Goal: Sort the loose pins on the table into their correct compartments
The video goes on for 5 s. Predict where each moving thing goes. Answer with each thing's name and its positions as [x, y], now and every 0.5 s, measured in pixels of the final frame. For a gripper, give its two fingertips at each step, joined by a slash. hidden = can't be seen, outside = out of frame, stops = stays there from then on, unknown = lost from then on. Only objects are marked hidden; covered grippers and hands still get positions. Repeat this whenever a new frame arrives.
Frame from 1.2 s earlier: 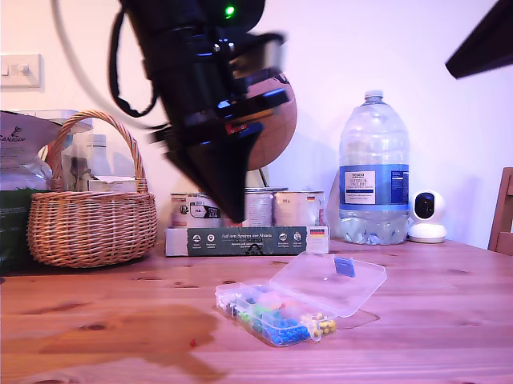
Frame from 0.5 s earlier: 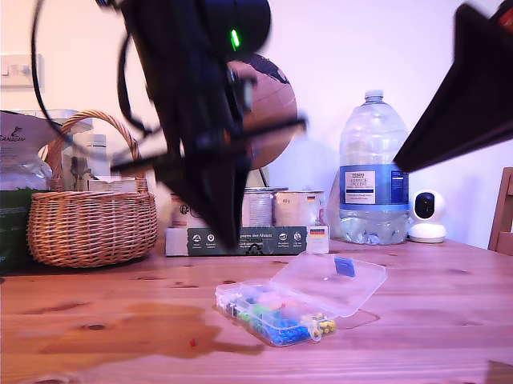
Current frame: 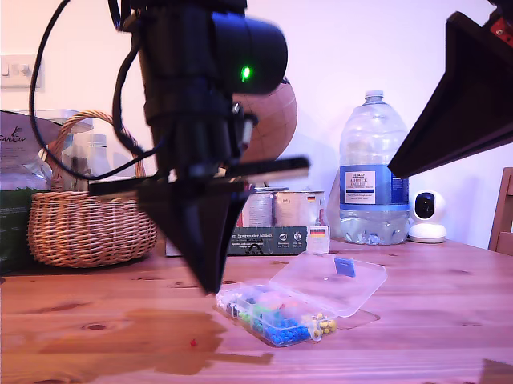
robot's left gripper: [206, 294]/[211, 294] [203, 295]/[223, 294] [189, 326]/[209, 326] [186, 325]/[206, 326] [189, 336]/[209, 337] [188, 346]/[209, 346] [188, 345]/[206, 346] [189, 344]/[202, 345] [197, 346]/[200, 346] stops
robot's right gripper: [392, 172]/[393, 172] [383, 166]/[383, 166] [381, 164]/[381, 164] stops

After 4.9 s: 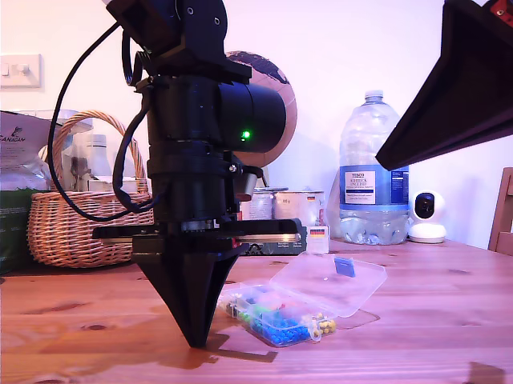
robot's left gripper: [199, 346]/[200, 346] [204, 328]/[205, 328] [230, 304]/[232, 304] [285, 264]/[286, 264] [302, 258]/[303, 258] [299, 285]/[300, 284] [299, 285]/[303, 284] [302, 284]/[303, 283] [270, 187]/[271, 187] [236, 119]/[236, 119] [117, 77]/[118, 77]
robot's right gripper: [379, 162]/[379, 162] [379, 162]/[379, 162] [379, 162]/[379, 162] [379, 162]/[379, 162] [379, 162]/[379, 162] [379, 162]/[379, 162] [379, 162]/[379, 162] [379, 162]/[379, 162] [375, 117]/[375, 118] [423, 58]/[424, 58] [479, 80]/[480, 81]

